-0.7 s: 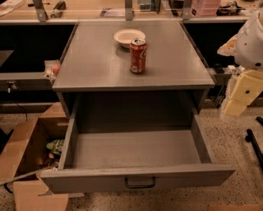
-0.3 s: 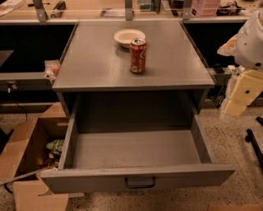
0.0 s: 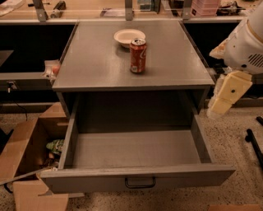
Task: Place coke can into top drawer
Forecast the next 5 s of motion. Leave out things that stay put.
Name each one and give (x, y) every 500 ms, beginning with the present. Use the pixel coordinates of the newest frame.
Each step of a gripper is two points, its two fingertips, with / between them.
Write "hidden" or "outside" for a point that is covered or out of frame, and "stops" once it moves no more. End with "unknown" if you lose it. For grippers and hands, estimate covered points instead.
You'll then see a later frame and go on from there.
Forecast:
red coke can: (138, 56) (138, 56) (138, 56) (138, 56) (138, 56) (138, 56) (138, 56) (138, 56) (137, 56) (140, 55) (148, 58)
robot gripper with yellow fingers: (212, 116)/(211, 54) (200, 115)/(205, 59) (184, 103)/(195, 53) (166, 85)/(185, 43) (159, 79)/(180, 39) (140, 77)/(164, 43) (128, 71)/(150, 43) (121, 65)/(140, 42) (120, 58)/(136, 42) (125, 54)/(138, 42) (133, 58)/(147, 43)

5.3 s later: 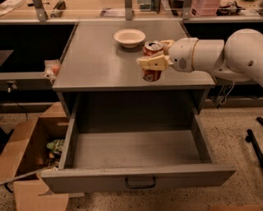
red coke can: (152, 61) (134, 72) (119, 94) (117, 101) (115, 117) (114, 131) (115, 131) (114, 130) (111, 127) (110, 126) (109, 125)
robot gripper with yellow fingers: (138, 61)/(151, 44) (121, 75)/(132, 52) (104, 101)/(115, 71) (102, 108)/(113, 79) (100, 124)/(110, 98) (100, 136)/(109, 114) (101, 135)/(110, 116) (100, 133)/(108, 115) (98, 130)/(106, 113) (96, 129)/(105, 112) (96, 128)/(105, 112)

